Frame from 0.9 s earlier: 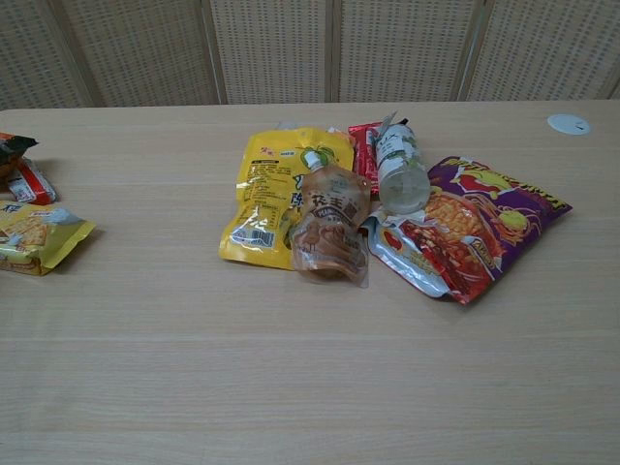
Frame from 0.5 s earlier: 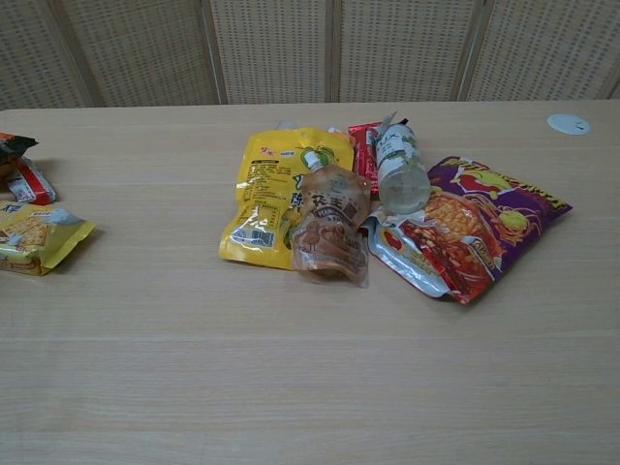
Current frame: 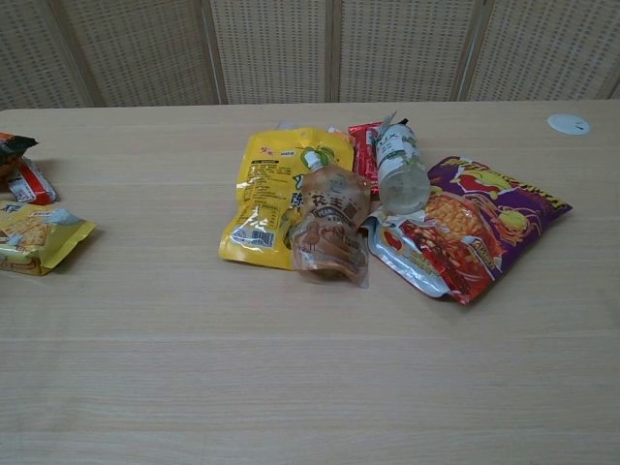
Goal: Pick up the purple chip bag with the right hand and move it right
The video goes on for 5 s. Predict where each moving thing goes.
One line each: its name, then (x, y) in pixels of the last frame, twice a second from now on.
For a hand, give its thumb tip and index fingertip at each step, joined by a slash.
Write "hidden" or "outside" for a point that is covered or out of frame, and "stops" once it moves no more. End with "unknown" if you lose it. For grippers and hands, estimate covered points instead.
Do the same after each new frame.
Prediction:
purple chip bag: (465, 226) (465, 226) (465, 226) (465, 226) (465, 226) (476, 219) (509, 200) (516, 196) (516, 196) (547, 208) (549, 209)
clear LUX bottle: (400, 166) (400, 166) (400, 166) (400, 166) (400, 166) (407, 165) (430, 159) (432, 158) (425, 157) (424, 167) (426, 165)
brown peanut butter pouch: (330, 222) (330, 222) (330, 222) (330, 222) (330, 222) (332, 223) (339, 227) (344, 231) (360, 243) stops
right robot hand: outside (618, 208)/(608, 108) (543, 260)/(509, 154) (505, 296)/(443, 195) (471, 302)/(403, 206) (487, 320)/(416, 225) (596, 273)/(551, 177) (547, 234)/(501, 148) (548, 279)/(502, 199) outside (597, 250)/(559, 168)

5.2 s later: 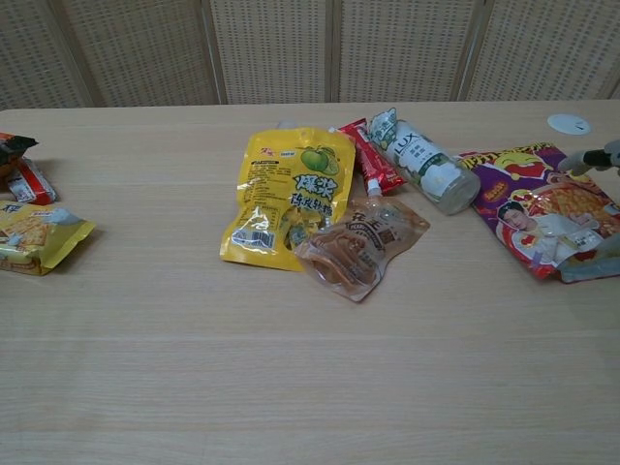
purple chip bag: (549, 209) (573, 232) (590, 243) (590, 243) (590, 243) (590, 243) (591, 243) (591, 240) (601, 236) (608, 214) (606, 166)
right robot hand: (597, 250)/(559, 168) (618, 300)/(589, 219) outside (615, 286)/(561, 187) (618, 311)/(575, 210) (618, 326)/(581, 238) (618, 325)/(574, 259) (608, 305)/(578, 259) (610, 293)/(583, 251) outside outside

